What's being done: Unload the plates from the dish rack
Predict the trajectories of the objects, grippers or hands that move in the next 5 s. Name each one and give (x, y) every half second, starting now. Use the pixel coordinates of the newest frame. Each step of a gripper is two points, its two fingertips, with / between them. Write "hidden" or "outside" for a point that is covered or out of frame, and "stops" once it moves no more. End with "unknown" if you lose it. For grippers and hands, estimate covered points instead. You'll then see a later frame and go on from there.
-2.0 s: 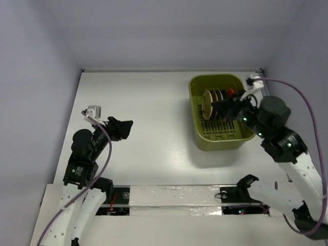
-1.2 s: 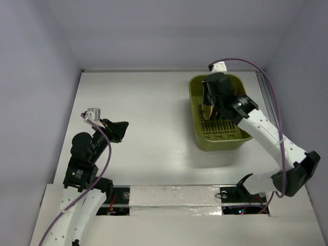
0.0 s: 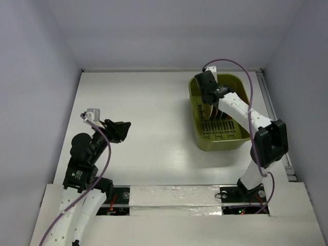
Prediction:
cream plate with floral marks: (207, 105) (207, 103) (204, 90) (179, 89) (141, 122) (141, 125) stops
yellow plate with brown rim: (213, 105) (213, 105) (213, 105) (213, 105) (213, 105) (213, 105) (213, 105) (213, 105) (213, 105) (214, 100) (189, 99)
left gripper: (123, 122)/(131, 123) (123, 122)/(131, 123) (122, 122)/(129, 123) (118, 121)/(126, 122) stops
right gripper: (206, 104)/(210, 104) (208, 101)/(211, 102) (210, 92)/(213, 94) (191, 92)/(194, 95) (151, 117)/(154, 118) (156, 117)/(163, 118) (195, 106)/(202, 107) (210, 103)/(217, 104) (211, 104)/(217, 105) (215, 101)/(218, 101) (195, 99)/(198, 101)

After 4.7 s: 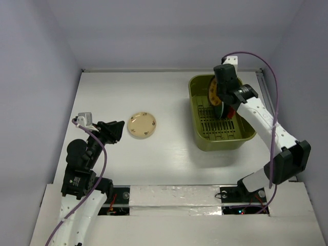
yellow plate with brown rim: (215, 91) (166, 106) (142, 118) (141, 122) stops
right gripper: (218, 93)/(221, 94) (174, 105)/(177, 107) (152, 115)/(156, 117) (150, 119)/(156, 120) (166, 110)/(173, 111) (203, 105)/(209, 106) (216, 107)/(222, 107) (219, 103)/(226, 104) (219, 101)/(226, 103) (216, 103)/(222, 104) (217, 100)/(221, 101)

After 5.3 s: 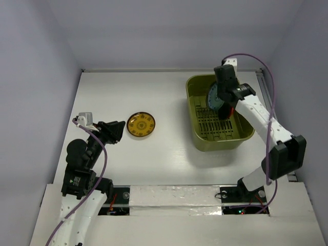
blue patterned plate: (216, 95) (187, 102) (154, 115) (141, 123) stops
right gripper: (218, 95)/(221, 96) (194, 101)/(197, 103) (163, 112)/(166, 114) (151, 119)/(156, 120) (167, 112)/(175, 113) (208, 104)/(215, 105) (229, 106)/(235, 108) (229, 105)/(234, 107) (228, 105)/(234, 107) (228, 105)/(233, 107) (222, 105)/(227, 106)

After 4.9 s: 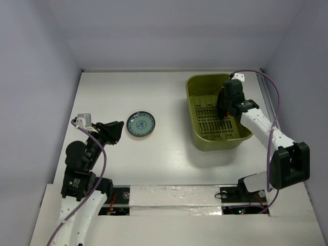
black plate: (222, 105) (221, 102) (219, 99) (214, 84) (146, 114) (140, 122) stops
right gripper: (222, 105)/(228, 106) (221, 104)/(225, 105) (222, 101)/(225, 102) (225, 92)/(227, 94) (159, 113)/(162, 116) (153, 120)/(156, 122) (163, 116)/(167, 117) (215, 107)/(221, 109) (230, 104)/(235, 106) (229, 103)/(233, 104) (229, 103)/(232, 104)

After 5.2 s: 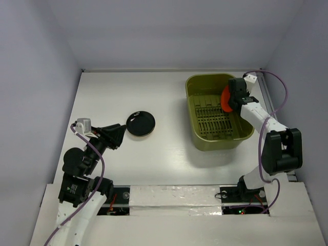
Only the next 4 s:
orange plate: (230, 98) (230, 93) (208, 87) (156, 102) (137, 120) (138, 120) (139, 121) stops
left gripper: (119, 124)/(126, 125) (119, 124)/(126, 125) (119, 124)/(126, 125) (119, 124)/(126, 125) (119, 123)/(126, 124) (119, 123)/(126, 124) (119, 123)/(126, 124) (115, 122)/(126, 123) (111, 122)/(126, 123)
right gripper: (229, 103)/(232, 104) (231, 100)/(235, 101) (215, 96)/(217, 98) (169, 106)/(172, 109) (149, 121)/(151, 123) (149, 121)/(152, 124) (151, 121)/(158, 124) (174, 112)/(183, 121) (203, 101)/(211, 120)

